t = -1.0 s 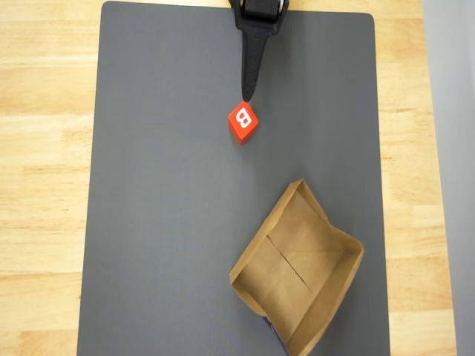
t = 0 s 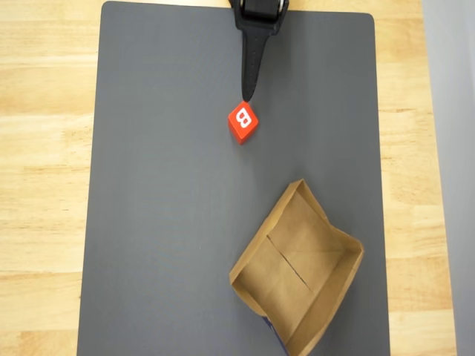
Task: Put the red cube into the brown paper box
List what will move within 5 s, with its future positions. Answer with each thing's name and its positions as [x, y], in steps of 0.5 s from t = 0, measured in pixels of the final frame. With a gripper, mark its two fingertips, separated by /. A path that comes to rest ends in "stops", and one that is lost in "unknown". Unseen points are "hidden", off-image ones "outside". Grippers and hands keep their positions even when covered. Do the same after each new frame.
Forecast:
black robot gripper: [246, 100]/[247, 97] [246, 100]/[247, 97] [246, 100]/[247, 97] [246, 100]/[247, 97] [246, 100]/[247, 97] [246, 100]/[247, 97] [244, 101]/[246, 96] [238, 102]/[241, 92] [232, 112]/[241, 93] [227, 129]/[246, 101] [226, 137]/[250, 111]

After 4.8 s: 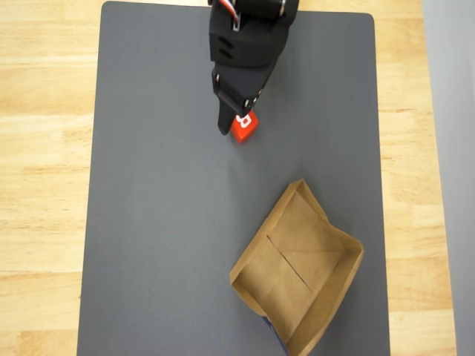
red cube: [243, 122] [243, 122] hidden [242, 148] [240, 224] [296, 248] [306, 256] [320, 271] [333, 286] [336, 289] [336, 289]
brown paper box: [297, 267] [297, 267] [297, 267] [297, 267] [297, 267] [297, 267] [297, 267] [304, 273] [311, 279] stops
black robot gripper: [223, 133]/[249, 106] [230, 143]/[251, 119] [233, 141]/[251, 121] [231, 164]/[247, 144] [232, 249]/[239, 220] [301, 271]/[290, 248] [310, 280]/[299, 256] [302, 250]/[295, 235] [295, 220]/[292, 213] [283, 182]/[281, 178] [270, 142]/[269, 138]

